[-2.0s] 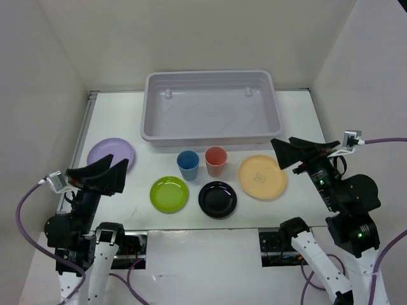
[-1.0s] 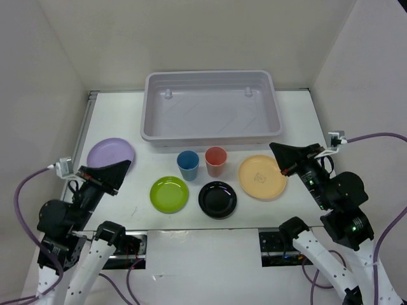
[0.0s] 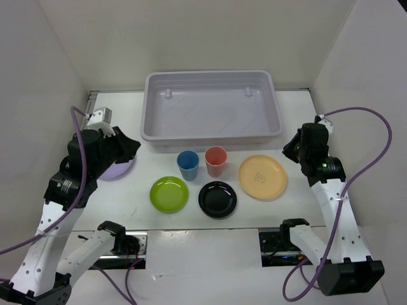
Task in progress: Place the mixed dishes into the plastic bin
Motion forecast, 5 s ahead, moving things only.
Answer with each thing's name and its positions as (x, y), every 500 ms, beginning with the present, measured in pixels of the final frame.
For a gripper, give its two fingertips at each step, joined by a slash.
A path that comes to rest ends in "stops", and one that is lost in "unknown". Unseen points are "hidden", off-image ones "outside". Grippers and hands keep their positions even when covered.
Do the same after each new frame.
purple plate: (111, 157) (111, 157) (111, 157) (111, 157) (111, 157) (111, 156) (96, 128) (119, 86) (174, 84) (191, 103) (193, 109)
robot's left gripper: (137, 143)/(140, 142) (129, 158)/(136, 152) (120, 170)/(122, 153) (120, 183)/(116, 165) (119, 185)/(115, 169) (117, 175)/(116, 170) (106, 164)/(106, 164) (111, 93)/(111, 93) (173, 94)/(173, 94) (175, 112)/(175, 112) (167, 118)/(180, 110)
robot's right gripper: (284, 146)/(288, 148) (276, 143)/(284, 147) (264, 137)/(274, 141) (261, 136)/(271, 140) (260, 136)/(271, 140) (262, 133)/(272, 137) (264, 132)/(275, 137) (264, 131)/(274, 135) (266, 125)/(276, 131) (269, 124)/(280, 131) (269, 125)/(281, 132)

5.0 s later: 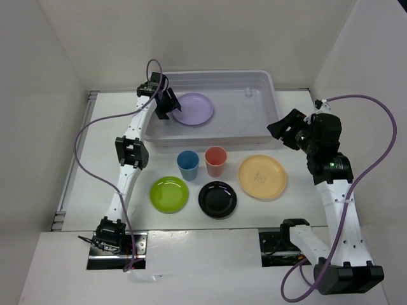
salmon red cup: (216, 161) (216, 161) (215, 162) (221, 140) (230, 109) (248, 85) (253, 91) (254, 96) stops
blue cup: (188, 165) (188, 165) (188, 165) (188, 165) (188, 165) (188, 165) (188, 165) (188, 165) (188, 165) (187, 164) (201, 136)
robot's left gripper: (168, 118)/(180, 110) (154, 76)/(171, 65) (88, 62)/(112, 50) (91, 77)/(117, 66) (112, 134)/(135, 127) (134, 163)/(155, 158) (139, 165)/(160, 161) (149, 167)/(169, 163) (161, 166)/(181, 164) (177, 166)/(177, 166) (192, 136)/(192, 136)
robot's right gripper: (269, 125)/(281, 132) (222, 152)/(235, 153) (222, 159)/(228, 159) (231, 148)/(232, 148) (240, 100)/(240, 100) (257, 81)/(258, 81) (262, 94)/(263, 94) (254, 93)/(269, 100) (259, 70)/(278, 79) (285, 25)/(310, 40) (327, 40)/(351, 55)

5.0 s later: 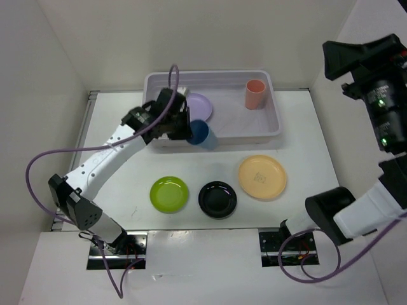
blue cup: (202, 134) (219, 86) (210, 95) (216, 116) (212, 119) (210, 120) (210, 125) (201, 127) stops
robot's left gripper: (192, 135)/(192, 135) (206, 93)/(206, 93) (203, 96)/(203, 95) (206, 118)/(206, 118) (200, 121)/(208, 120) (199, 120)/(212, 120) (202, 105)/(216, 104) (201, 97)/(216, 95) (159, 66)/(181, 63) (144, 109)/(167, 107) (144, 113)/(167, 112)
robot's right gripper: (327, 40)/(351, 55) (315, 117)/(337, 121) (284, 119)/(305, 123) (279, 119)/(299, 123) (267, 128)/(287, 133) (260, 134)/(280, 139) (259, 134)/(279, 139) (252, 143)/(271, 148) (232, 172)/(252, 180) (225, 189)/(241, 200) (226, 196)/(240, 206)

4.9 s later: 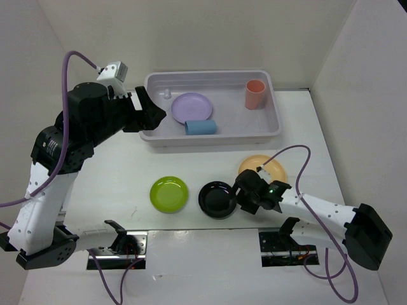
black plate: (218, 200) (206, 193) (202, 186) (212, 180) (239, 129) (239, 116) (237, 118) (234, 119) stops
green plate: (169, 194) (164, 194) stops
robot's left gripper: (143, 113)/(166, 112) (148, 117)/(170, 117) (147, 117)/(170, 117) (151, 117)/(173, 116) (153, 120)/(175, 119) (151, 124)/(173, 123) (152, 124)/(174, 123) (152, 124)/(174, 124) (144, 124)/(167, 123) (146, 133)/(168, 132) (146, 135)/(168, 133)
robot's right gripper: (227, 196)/(241, 206) (219, 194)/(224, 198) (215, 194)/(215, 194) (229, 184)/(229, 184) (254, 136)/(254, 136) (253, 121)/(253, 121) (250, 123)/(250, 123) (246, 117)/(250, 120) (233, 97)/(248, 106) (181, 182)/(196, 181) (169, 201)/(180, 202)

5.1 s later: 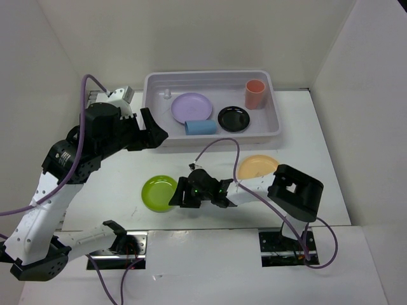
green plate: (161, 193) (161, 193) (160, 193) (169, 164) (210, 122) (237, 99) (233, 106) (234, 114) (234, 118) stops
robot's left gripper: (146, 135)/(168, 133) (146, 135)/(168, 133) (146, 135)/(167, 133) (146, 135)/(167, 133) (148, 131)/(169, 129) (148, 131)/(169, 129) (155, 135)/(175, 133) (160, 138)/(179, 137) (190, 151)/(207, 151) (227, 177)/(237, 177) (238, 174)/(250, 173)
robot's right gripper: (170, 202)/(180, 204) (169, 199)/(175, 202) (172, 197)/(174, 198) (178, 191)/(178, 191) (264, 100)/(264, 100) (243, 108)/(243, 108) (243, 114)/(243, 114) (242, 117)/(247, 121) (246, 93)/(261, 105) (268, 62)/(284, 74) (276, 59)/(292, 70)

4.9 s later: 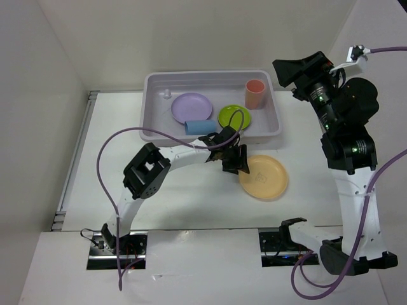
light orange plate: (263, 177) (271, 179) (272, 179) (273, 179) (269, 179) (236, 161) (199, 93) (184, 97) (188, 103) (191, 107) (191, 107)
robot's left gripper: (238, 173)/(249, 172) (243, 173)/(250, 173) (248, 172)/(250, 172) (248, 173)/(251, 173) (248, 175)/(248, 175) (213, 156)/(213, 156) (175, 94)/(175, 94) (165, 102)/(165, 102) (168, 112)/(177, 107) (157, 93)/(174, 85) (76, 62)/(102, 55)
robot's right gripper: (276, 60)/(292, 70) (276, 60)/(292, 71) (281, 60)/(296, 71) (282, 61)/(296, 71) (283, 60)/(298, 71) (299, 48)/(315, 59) (283, 59)/(298, 69) (275, 65)/(289, 74) (272, 65)/(286, 74) (263, 75)/(279, 85) (248, 108)/(264, 116)

